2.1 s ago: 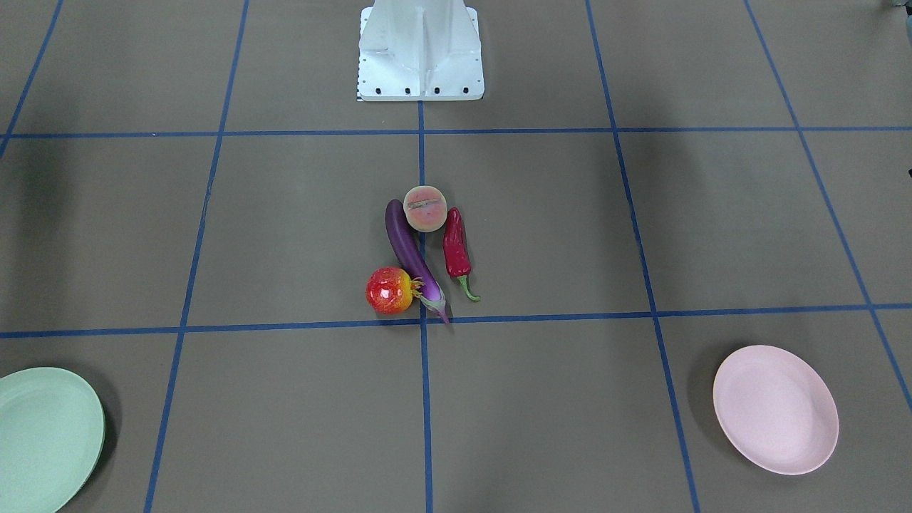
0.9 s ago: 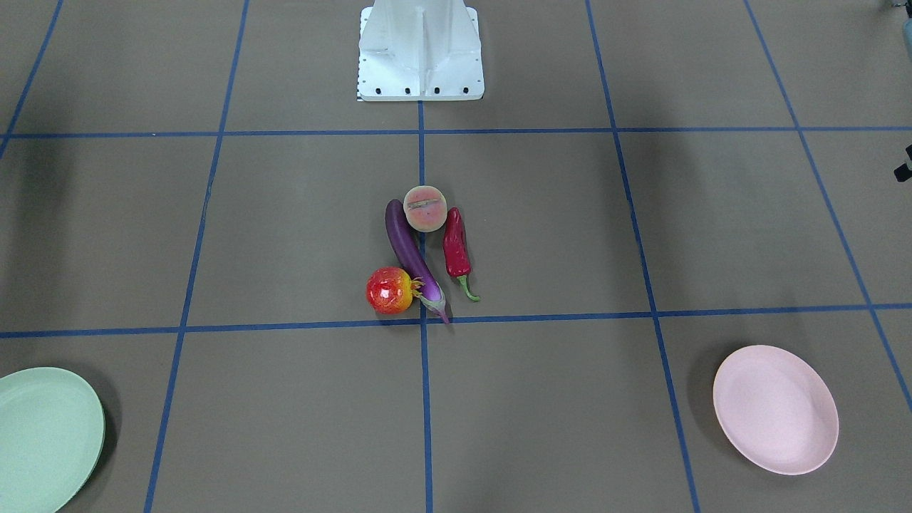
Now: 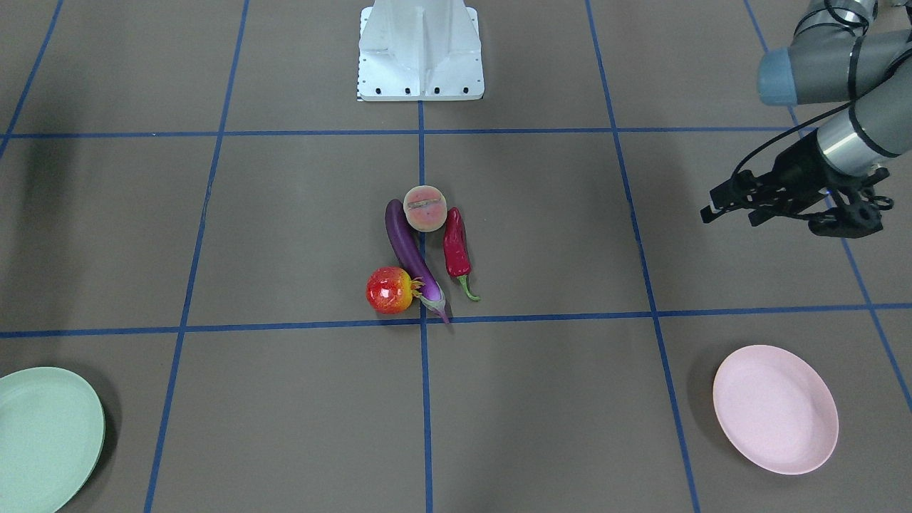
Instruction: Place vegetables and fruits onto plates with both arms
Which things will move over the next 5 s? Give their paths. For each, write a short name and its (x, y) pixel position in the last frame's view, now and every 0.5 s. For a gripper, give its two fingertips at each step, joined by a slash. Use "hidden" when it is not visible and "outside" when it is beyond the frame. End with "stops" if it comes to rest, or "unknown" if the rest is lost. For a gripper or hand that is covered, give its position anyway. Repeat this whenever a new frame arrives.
red chili pepper: (457, 251) (457, 251) (457, 251) (457, 251) (457, 251) (510, 271) (605, 307) (701, 343) (765, 380) (777, 402) (779, 419)
robot's left gripper: (749, 222)/(706, 219) (626, 231)/(579, 228) (530, 243)/(479, 240) (487, 240)/(439, 235) (479, 246)/(434, 241) (464, 250)/(447, 249) (519, 276)/(500, 275) (679, 329)/(661, 330) (772, 379)/(755, 385) (799, 411)/(783, 421) (811, 412)/(770, 439)
robot's right gripper: outside (25, 205)/outside (71, 211)/(22, 234) (80, 210)/(32, 232) (85, 209)/(38, 230) (86, 209)/(38, 230) (112, 217)/(63, 236) (267, 227)/(217, 235) (360, 206)/(312, 209) (378, 208)/(329, 212) (392, 241)/(343, 240)

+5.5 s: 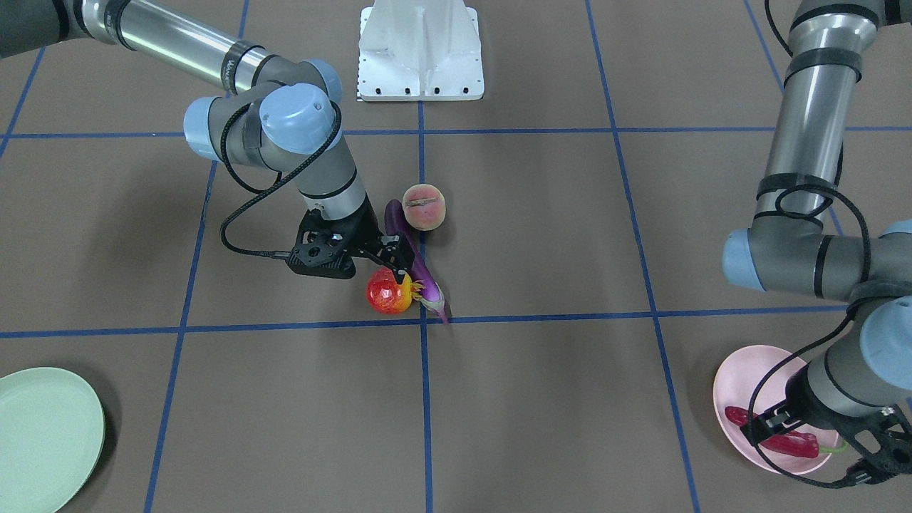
red pomegranate: (390, 291) (390, 291) (390, 291) (390, 290) (390, 289) (389, 288) (384, 293) (266, 340) (126, 396) (2, 445) (4, 439)
robot's left gripper: (802, 410)/(753, 434) (797, 411)/(747, 434) (789, 411)/(738, 434) (784, 411)/(733, 433) (784, 411)/(733, 432) (783, 411)/(732, 433) (753, 406)/(703, 429) (628, 365)/(582, 388) (510, 310)/(466, 337) (446, 262)/(405, 291) (431, 256)/(391, 284)
robot's right gripper: (400, 279)/(350, 273) (405, 299)/(362, 284) (400, 304)/(361, 282) (398, 304)/(360, 281) (402, 299)/(365, 276) (403, 298)/(371, 278) (363, 329)/(331, 307) (223, 407)/(184, 384) (61, 459)/(14, 439) (5, 463)/outside outside

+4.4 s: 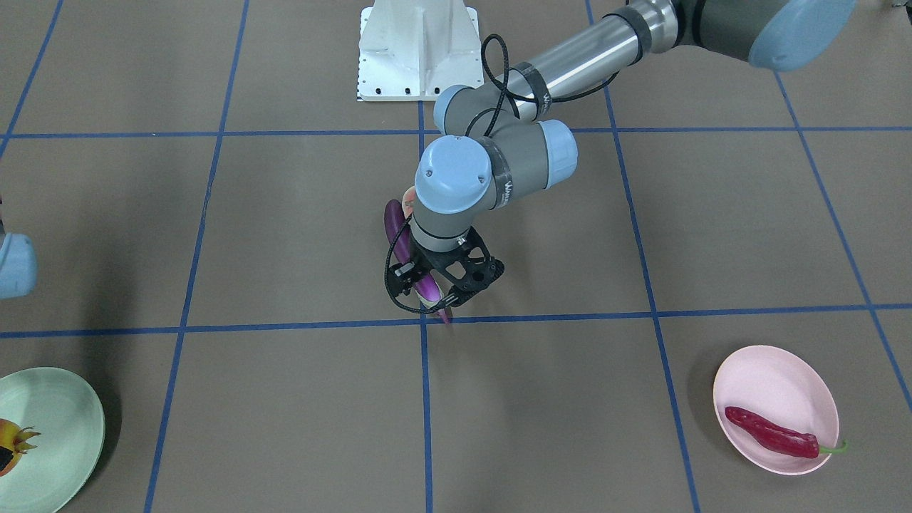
purple eggplant: (412, 258) (411, 258) (410, 258) (418, 265) (454, 294) (529, 320) (636, 344) (743, 369) (798, 388) (796, 400) (795, 403)
robot's left gripper: (449, 266)/(408, 294) (431, 256)/(392, 284) (425, 263)/(397, 283) (416, 272)/(399, 283) (455, 306)/(436, 318) (622, 363)/(606, 375) (762, 375)/(750, 391) (804, 376)/(799, 394) (811, 383)/(808, 406) (813, 375)/(805, 426) (805, 371)/(796, 424)
robot's right gripper: (6, 464)/outside outside (1, 455)/outside (12, 449)/outside (121, 386)/(73, 363) (220, 336)/(178, 312) (259, 313)/(219, 290) (275, 307)/(235, 283) (292, 292)/(253, 269) (337, 246)/(298, 224) (388, 212)/(352, 189)

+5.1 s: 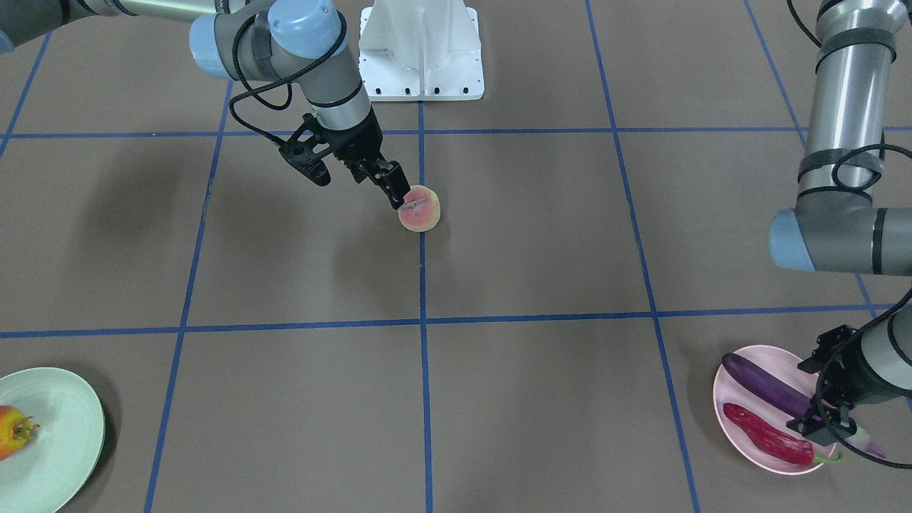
pink peach: (418, 208) (418, 208) (418, 208) (418, 209) (418, 210) (418, 211) (418, 213) (366, 248) (260, 317) (153, 385) (82, 417)
robot's left gripper: (803, 371)/(794, 424) (796, 368)/(786, 421) (782, 352)/(768, 403) (788, 297)/(761, 331) (788, 267)/(756, 293) (787, 265)/(755, 291) (786, 265)/(754, 290) (786, 264)/(754, 289) (786, 264)/(753, 288) (785, 246)/(752, 269) (779, 229)/(745, 248)
robot's right gripper: (397, 206)/(362, 183) (417, 201)/(384, 176) (428, 202)/(395, 176) (431, 205)/(400, 179) (435, 209)/(405, 182) (437, 218)/(408, 190) (436, 219)/(409, 193) (430, 230)/(405, 205) (346, 294)/(317, 266) (192, 387)/(154, 359) (99, 427)/(54, 403)

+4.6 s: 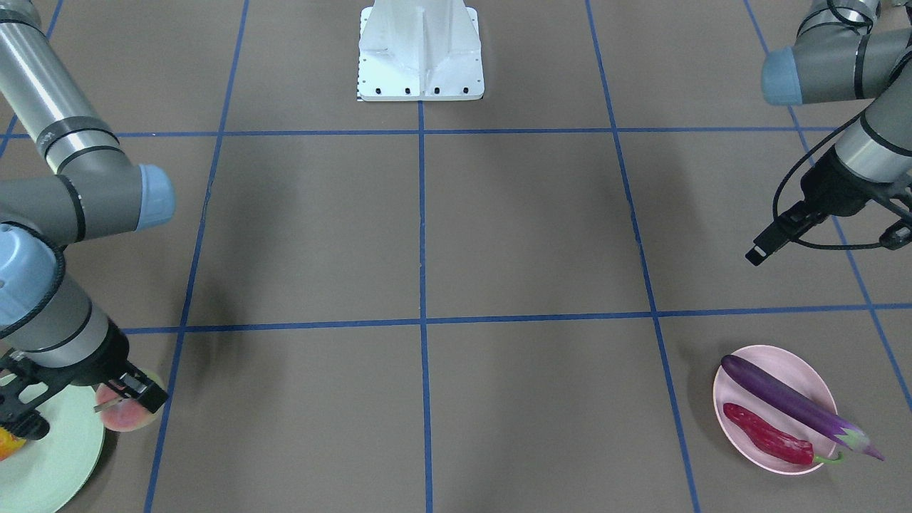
pink peach: (128, 402) (68, 422) (49, 424) stops
robot's left gripper: (785, 239)/(751, 260) (779, 228)/(744, 247) (777, 224)/(741, 242) (796, 202)/(753, 210) (841, 183)/(793, 183) outside/(883, 176) outside outside stops
robot's right gripper: (159, 403)/(118, 377) (90, 429)/(44, 405) (67, 431)/(11, 407) (47, 390)/outside (6, 311)/outside outside outside outside outside stops

